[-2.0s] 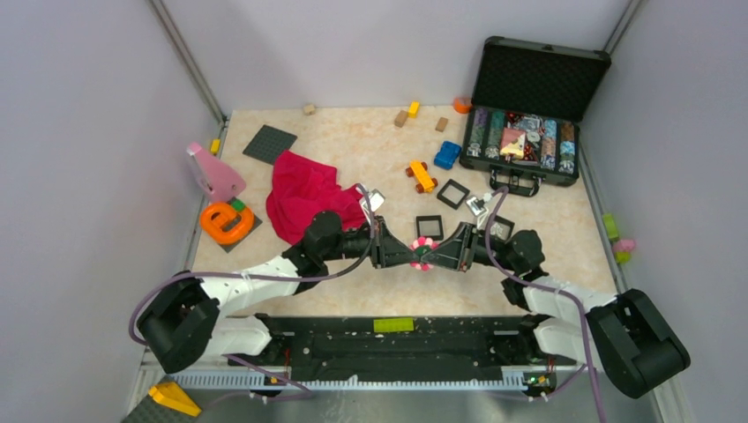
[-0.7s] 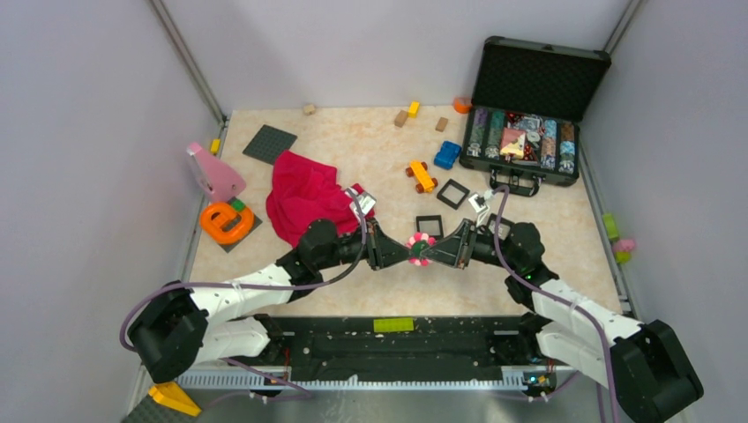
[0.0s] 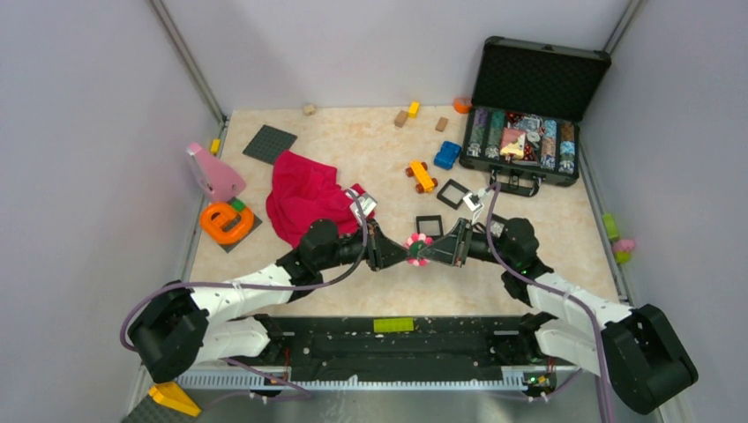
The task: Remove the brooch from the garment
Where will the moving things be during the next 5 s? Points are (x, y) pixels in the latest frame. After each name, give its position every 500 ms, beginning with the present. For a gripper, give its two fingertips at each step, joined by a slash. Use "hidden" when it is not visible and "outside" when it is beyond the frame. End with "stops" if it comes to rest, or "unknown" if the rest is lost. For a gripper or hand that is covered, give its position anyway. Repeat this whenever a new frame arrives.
pink flower brooch: (418, 250) (417, 251) (417, 251) (417, 251) (417, 250) (418, 249) (418, 248) (416, 244) (411, 237) (380, 223) (370, 227)
robot's left gripper: (413, 254)/(413, 254) (413, 256)/(413, 256) (413, 255)/(413, 255) (412, 255)/(412, 255) (412, 256)/(412, 256) (413, 256)/(413, 256) (413, 255)/(413, 255) (411, 248)/(411, 248) (410, 243)/(410, 243) (378, 225)/(378, 225) (369, 231)/(369, 231)
robot's right gripper: (419, 250)/(419, 250) (418, 252)/(419, 251) (417, 252)/(418, 251) (416, 251)/(418, 250) (418, 252)/(420, 252) (418, 251)/(420, 251) (418, 251)/(422, 250) (426, 246)/(429, 245) (437, 234)/(447, 233) (427, 224)/(458, 223) (413, 227)/(445, 224)

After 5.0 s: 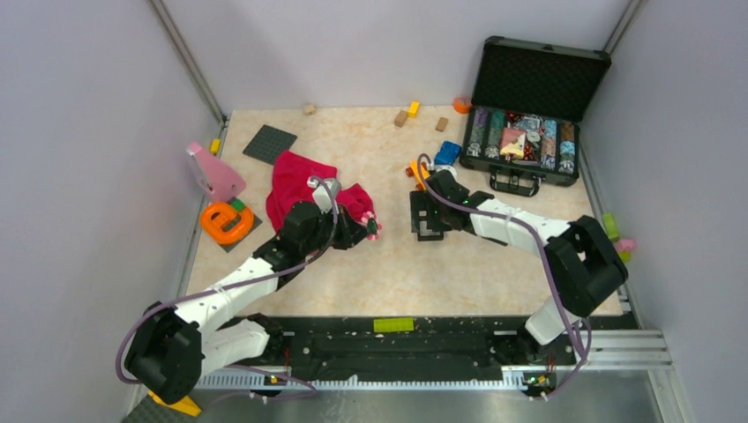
pink flower brooch: (370, 227) (371, 227) (380, 228) (395, 241) (400, 257) stops
black square hinged display box: (429, 228) (430, 228) (426, 213) (431, 219) (429, 230) (424, 234) (422, 233) (418, 230) (425, 230) (428, 248) (428, 268)
robot's left gripper: (369, 231)/(369, 231) (369, 231)/(369, 231) (372, 233)/(372, 233) (391, 236)/(391, 236) (395, 248)/(409, 252) (403, 234)/(417, 238) (405, 235)/(418, 238) (403, 239)/(414, 241) (390, 243)/(410, 247) (378, 254)/(404, 261) (379, 252)/(404, 260)
robot's right gripper: (414, 226)/(445, 224) (418, 235)/(443, 233) (418, 228)/(440, 228) (422, 213)/(440, 228) (422, 224)/(435, 243) (417, 227)/(427, 249) (416, 227)/(425, 248) (418, 225)/(427, 247) (425, 224)/(433, 247) (431, 236)/(435, 261) (430, 246)/(433, 282)

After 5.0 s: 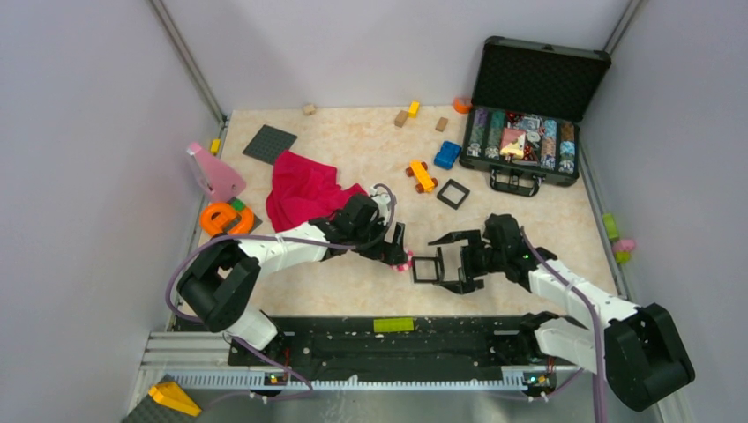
pink flower brooch: (401, 259) (401, 259) (401, 259) (400, 259) (401, 259) (401, 258) (405, 242) (406, 272) (417, 343) (420, 352) (420, 352)
robot's left gripper: (379, 252)/(404, 260) (377, 252)/(402, 261) (384, 250)/(404, 259) (385, 251)/(408, 264) (385, 252)/(407, 271) (389, 250)/(405, 265) (390, 242)/(403, 253) (408, 245)/(412, 247) (401, 245)/(405, 248) (397, 306)/(410, 331) (419, 329)/(427, 354)
robot's right gripper: (430, 245)/(434, 281) (445, 214)/(466, 241) (452, 234)/(479, 242) (452, 235)/(479, 242) (451, 236)/(478, 243) (450, 235)/(477, 242) (448, 231)/(470, 233) (444, 238)/(449, 222) (441, 249)/(443, 232) (445, 249)/(465, 235) (468, 227)/(497, 224)

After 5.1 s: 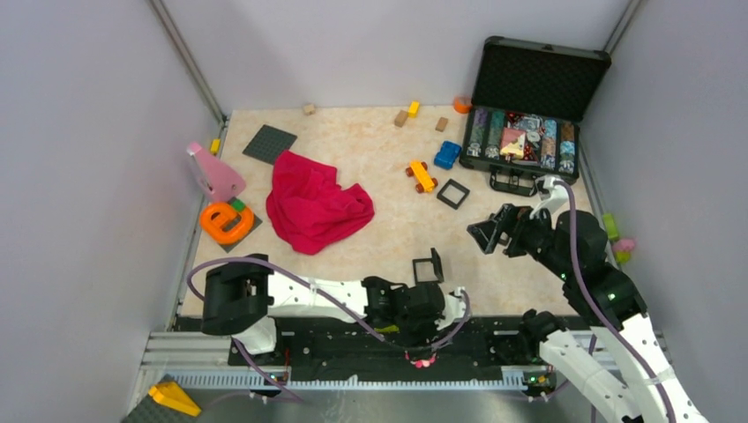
pink flower brooch: (420, 352) (415, 350) (408, 327) (382, 279) hidden hidden (378, 265) (383, 263) (387, 262) (388, 261) (394, 259)
robot's left gripper: (422, 331)/(429, 357) (423, 341)/(427, 353) (417, 324)/(417, 324) (386, 265)/(386, 265) (379, 242)/(379, 242) (389, 258)/(405, 273) (367, 257)/(383, 262) (372, 262)/(378, 262) (373, 260)/(378, 260) (377, 264)/(383, 263) (380, 259)/(392, 256)
robot's right gripper: (469, 226)/(498, 224) (469, 229)/(498, 228) (470, 228)/(498, 228) (463, 227)/(490, 227) (456, 226)/(482, 226) stops

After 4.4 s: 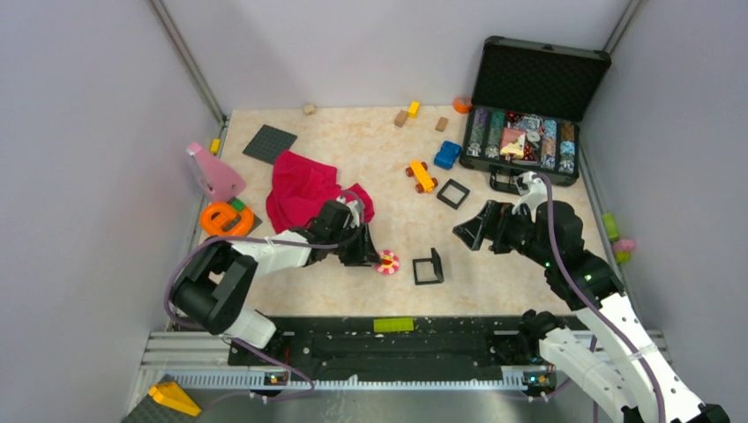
pink flower brooch: (387, 262) (392, 259) (397, 257) (397, 252) (401, 251) (417, 261) (425, 266) stops
robot's left gripper: (373, 263)/(381, 262) (381, 261)/(388, 260) (381, 258)/(393, 255) (395, 254)/(395, 254) (394, 249)/(394, 249) (414, 264)/(414, 264) (421, 265)/(421, 265) (423, 264)/(426, 264) (410, 255)/(422, 254) (343, 225)/(366, 224) (264, 214)/(290, 205)
robot's right gripper: (454, 228)/(481, 228) (454, 229)/(480, 228) (454, 229)/(480, 228) (454, 230)/(480, 228) (454, 230)/(480, 229) (454, 231)/(480, 229) (454, 231)/(480, 229) (454, 231)/(480, 229) (455, 230)/(482, 228) (469, 230)/(501, 226) (502, 214)/(535, 215)

